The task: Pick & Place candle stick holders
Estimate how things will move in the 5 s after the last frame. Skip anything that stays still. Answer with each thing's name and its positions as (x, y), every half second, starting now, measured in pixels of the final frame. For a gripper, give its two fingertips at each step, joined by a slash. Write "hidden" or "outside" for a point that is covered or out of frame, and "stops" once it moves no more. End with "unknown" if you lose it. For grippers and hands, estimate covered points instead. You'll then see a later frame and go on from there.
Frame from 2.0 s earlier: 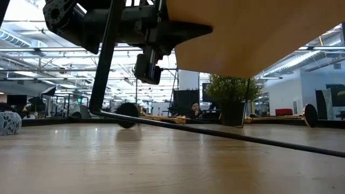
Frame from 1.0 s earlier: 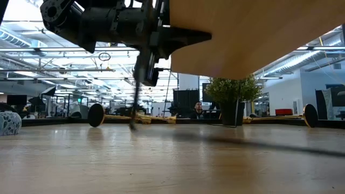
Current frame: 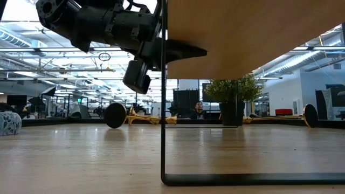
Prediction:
wooden shelf with black metal legs: (247, 70) (252, 70) (252, 70) (252, 70) (252, 70) (252, 70) (252, 70) (240, 70) (233, 70) (231, 70) (231, 70)
robot's left gripper: (203, 53)/(207, 36) (181, 54)/(200, 5) (66, 16)/outside outside outside outside outside outside outside (87, 5)/(87, 4) outside
robot's right gripper: outside outside outside outside outside (340, 31)/(340, 31) (324, 42)/(324, 42) (306, 39)/(306, 39) (306, 38)/(306, 38) (299, 27)/(299, 27) outside

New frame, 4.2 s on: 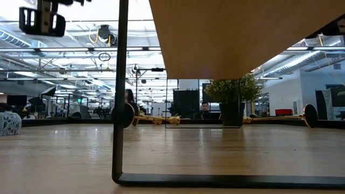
robot's left gripper: outside (90, 2)/(90, 1) outside (127, 1)/outside (132, 5)/(132, 4) (130, 2)/(130, 1) stops
robot's right gripper: (308, 39)/(308, 39) (291, 12)/(291, 12) outside outside (268, 33)/(268, 33) (288, 69)/(289, 69) (290, 89)/(297, 87) (286, 102)/(296, 100) (300, 114)/(309, 112) (291, 114)/(295, 113) (306, 127)/(311, 126)

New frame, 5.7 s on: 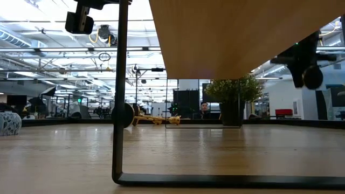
robot's right gripper: (303, 84)/(305, 84) (259, 12)/(260, 13) outside (239, 4)/(238, 5) (223, 24)/(223, 25) (220, 31)/(220, 32) (214, 33)/(214, 34) (219, 43)/(219, 44) (219, 45)/(219, 46) (219, 48)/(219, 49) (219, 50)/(219, 52)

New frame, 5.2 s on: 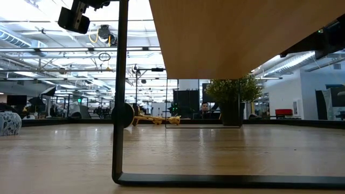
robot's right gripper: (219, 51)/(220, 53) (219, 48)/(220, 53) (218, 36)/(220, 48) (218, 23)/(218, 40) (216, 16)/(218, 33) (219, 27)/(223, 40) (224, 31)/(229, 41) (223, 34)/(229, 43) (219, 31)/(224, 42) (205, 23)/(210, 35) (204, 27)/(210, 38)

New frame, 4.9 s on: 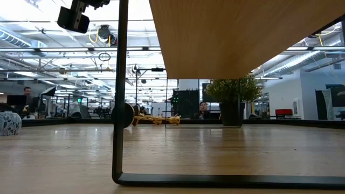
robot's right gripper: (204, 26)/(210, 37) (203, 29)/(210, 40) (203, 27)/(209, 39) (204, 21)/(209, 34) (204, 19)/(208, 33) (203, 21)/(208, 34) (206, 25)/(212, 37) (217, 27)/(222, 39) (224, 32)/(226, 38) (225, 34)/(225, 35) (219, 39)/(219, 40)

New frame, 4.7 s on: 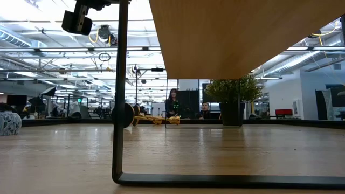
robot's left gripper: (129, 2)/outside (129, 1)/(129, 0) (129, 2)/(129, 1) (129, 2)/(129, 1) (128, 3)/(128, 2) (129, 6)/(130, 5) (134, 16)/(135, 13) (105, 20)/(105, 19) (83, 34)/(83, 34) (90, 48)/(90, 48) (117, 40)/(117, 40)
robot's right gripper: (224, 35)/(224, 36) (218, 41)/(218, 41) (219, 43)/(219, 43) (216, 32)/(218, 38) (218, 22)/(222, 33) (236, 21)/(238, 32) (256, 18)/(253, 34) (265, 16)/(264, 24) (272, 40)/(272, 40) (296, 58)/(296, 58) (297, 64)/(297, 64)

